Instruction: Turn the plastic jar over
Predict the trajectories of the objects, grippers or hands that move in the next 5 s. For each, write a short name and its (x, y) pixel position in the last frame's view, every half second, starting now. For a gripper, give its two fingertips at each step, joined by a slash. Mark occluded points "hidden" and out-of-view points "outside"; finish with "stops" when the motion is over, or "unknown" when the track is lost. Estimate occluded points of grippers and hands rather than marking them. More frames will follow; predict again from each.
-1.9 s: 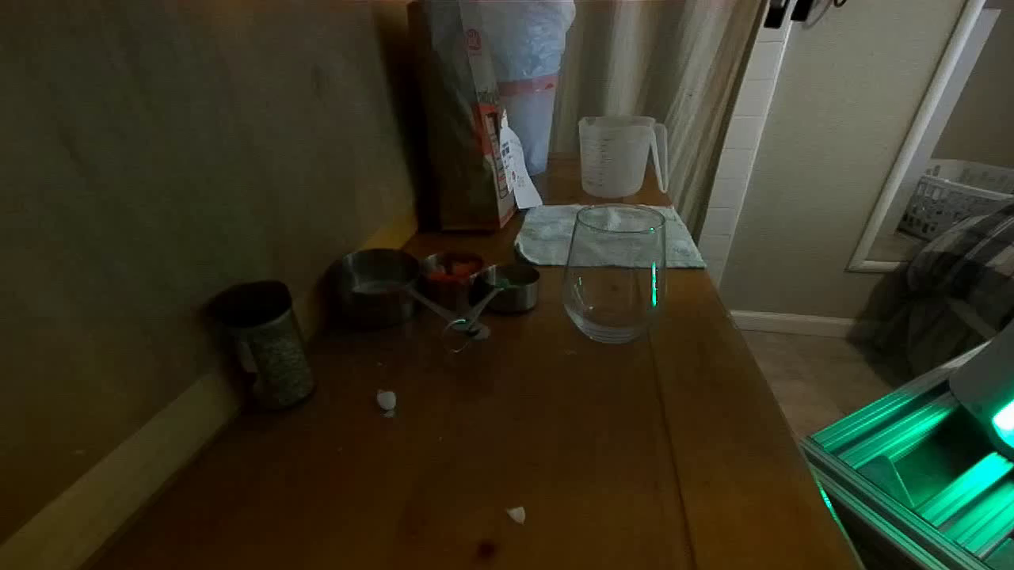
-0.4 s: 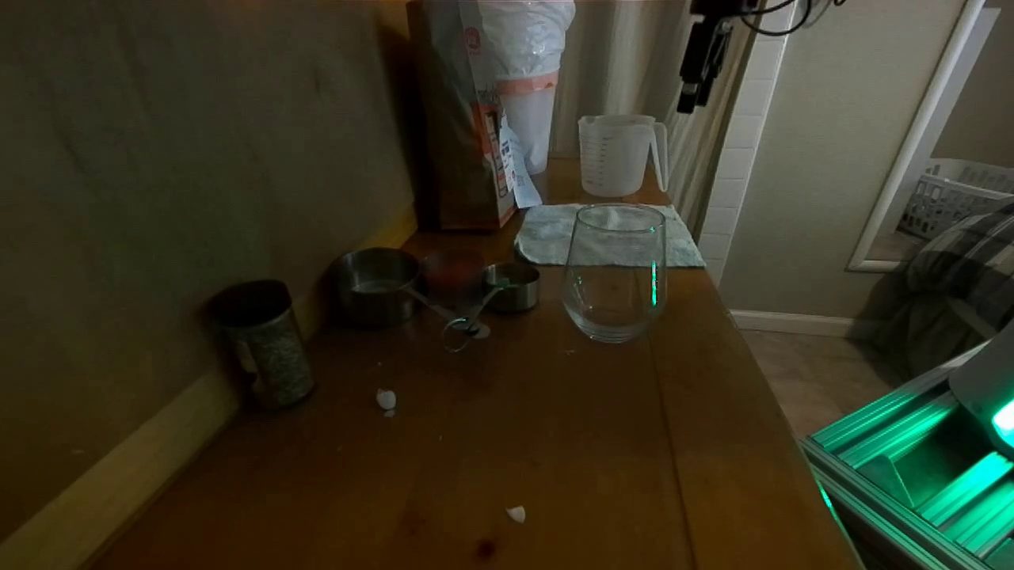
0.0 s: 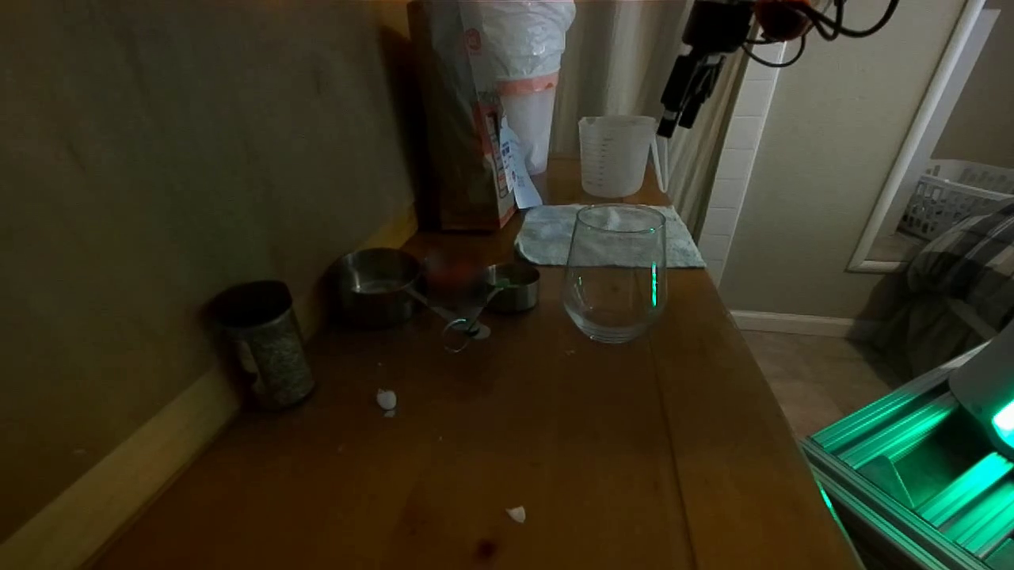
clear plastic measuring jug: (618, 155) (618, 155) (621, 154) (635, 148) (650, 142) (636, 146) (622, 150) (609, 154) (614, 153) stops
gripper: (683, 127)/(664, 136) (665, 140)/(647, 146) (653, 146)/(646, 149) (651, 135)/(651, 135) (653, 115)/(653, 115) (634, 120)/(634, 120) (628, 103)/(625, 120) (630, 82)/(622, 115) (640, 87)/(624, 116) (637, 75)/(608, 98) (627, 76)/(596, 97)

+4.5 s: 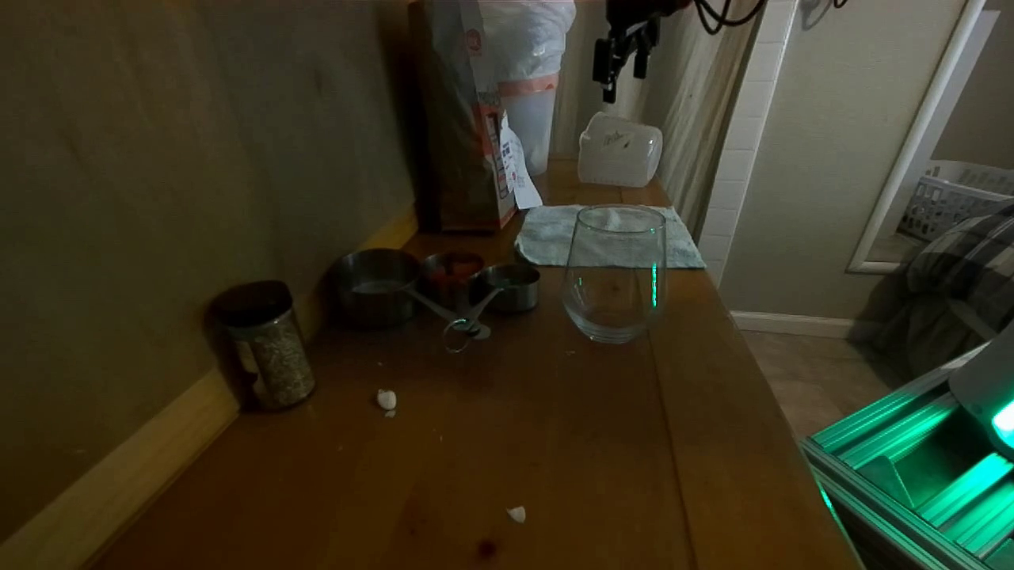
gripper: (637, 76)/(609, 100) (627, 76)/(596, 97) (621, 85)/(586, 102) (620, 90)/(580, 103) (618, 97)/(576, 109) (625, 99)/(581, 108) (626, 101)/(582, 106) (655, 92)/(616, 92) (675, 100)/(643, 103) (684, 107)/(653, 111) (697, 125)/(671, 128)

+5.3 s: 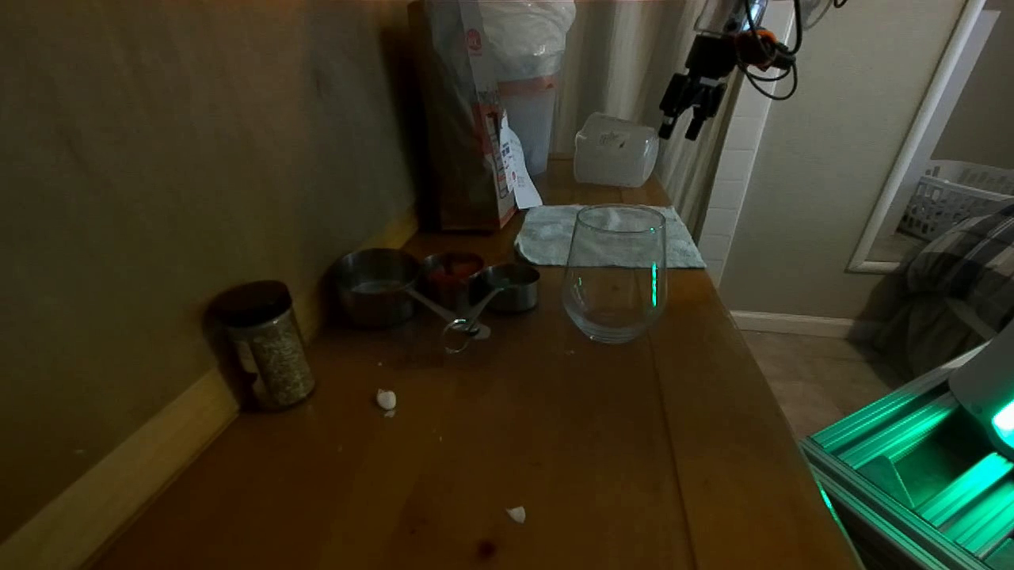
clear plastic measuring jug: (615, 152) (600, 152) (595, 152) (594, 152) (594, 152) (594, 152) (593, 152) (590, 152) (584, 150) stops
gripper: (689, 138)/(664, 138) (675, 147)/(651, 140) (668, 148)/(646, 140) (659, 148)/(640, 143) (655, 150)/(637, 149) (644, 159)/(628, 158) (640, 168)/(628, 168) (634, 171)/(630, 171) (633, 170)/(632, 170) (635, 163)/(634, 163) (640, 156)/(631, 154)

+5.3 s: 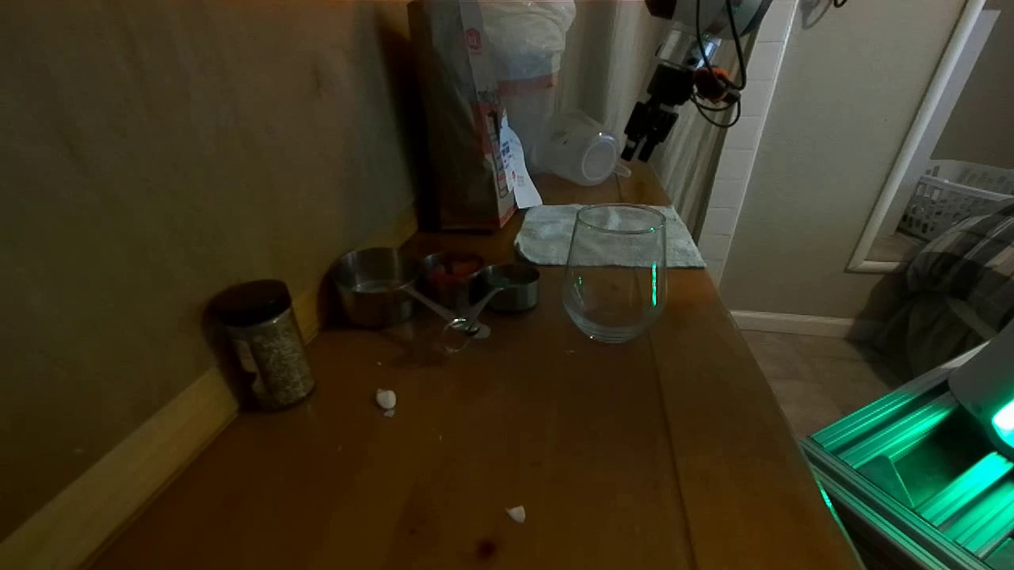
clear plastic measuring jug: (577, 149) (579, 149) (580, 149) (579, 147) (579, 147) (595, 147) (624, 150) (633, 149) (628, 146) (606, 144) (593, 144)
gripper: (642, 161)/(626, 161) (636, 167)/(620, 168) (628, 172)/(622, 172) (629, 173)/(626, 173) (640, 154)/(637, 152) (659, 130)/(655, 127) (662, 123)/(659, 120) (668, 137)/(649, 121) (657, 140)/(629, 118) (628, 141)/(601, 120) (625, 131)/(598, 113)

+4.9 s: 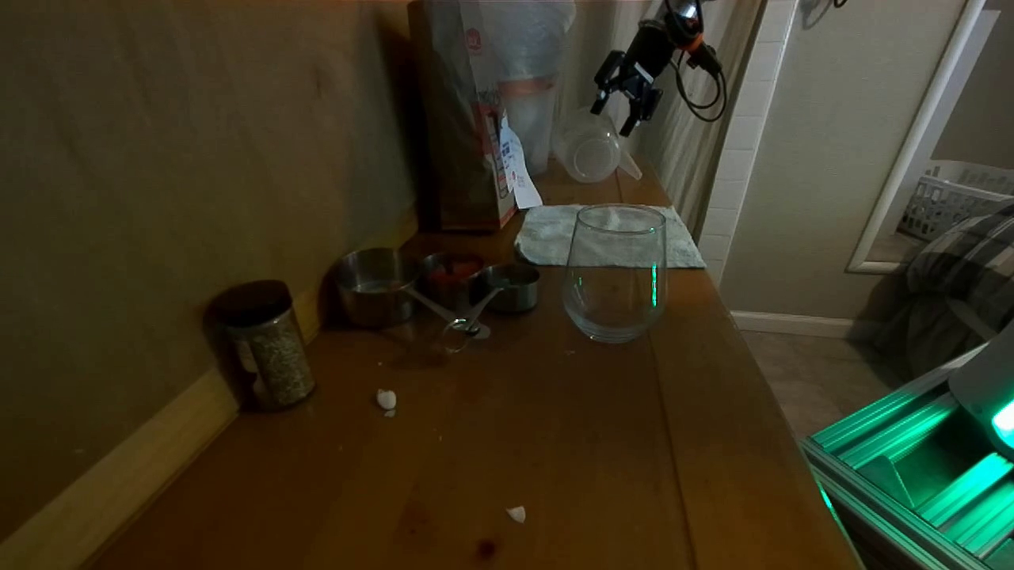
clear plastic measuring jug: (593, 144) (593, 144) (593, 144) (593, 144) (590, 144) (594, 146) (596, 147) (596, 147) (599, 133) (600, 120) (598, 113)
gripper: (624, 136)/(597, 116) (640, 130)/(613, 115) (660, 152)/(635, 145) (655, 155)/(630, 153) (637, 163)/(619, 162) (633, 168)/(625, 168) (632, 163)/(628, 162) (639, 146)/(637, 145) (646, 136)/(644, 134) (652, 125)/(648, 121) (649, 130)/(647, 126)

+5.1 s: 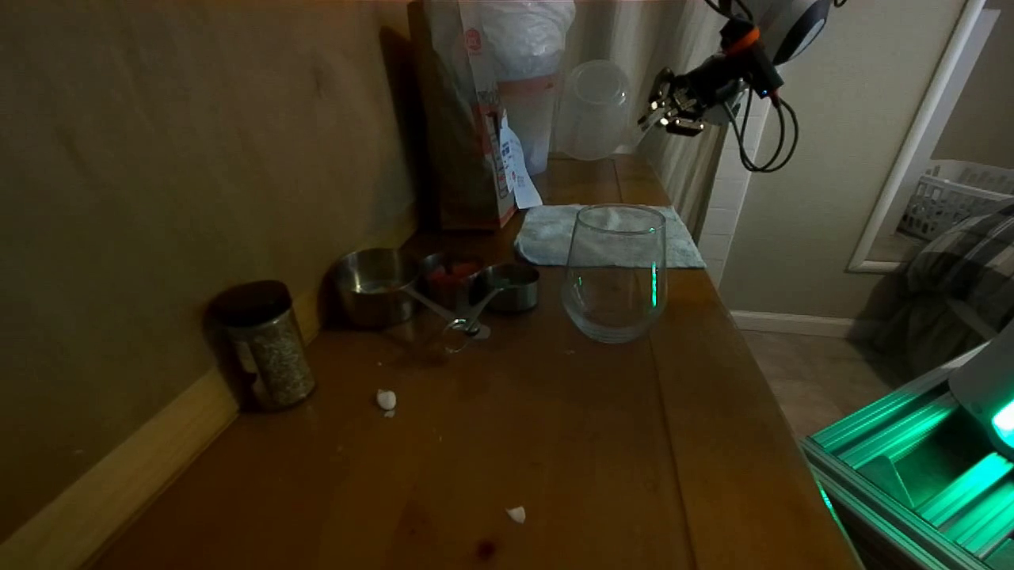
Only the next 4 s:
clear plastic measuring jug: (597, 112) (593, 112) (594, 116) (599, 130) (599, 149) stops
gripper: (647, 130)/(644, 126) (637, 132)/(635, 128) (637, 133)/(635, 129) (642, 142)/(640, 139) (646, 148)/(636, 136) (657, 149)/(634, 122) (655, 129)/(629, 98) (655, 113)/(622, 82) (671, 91)/(634, 64)

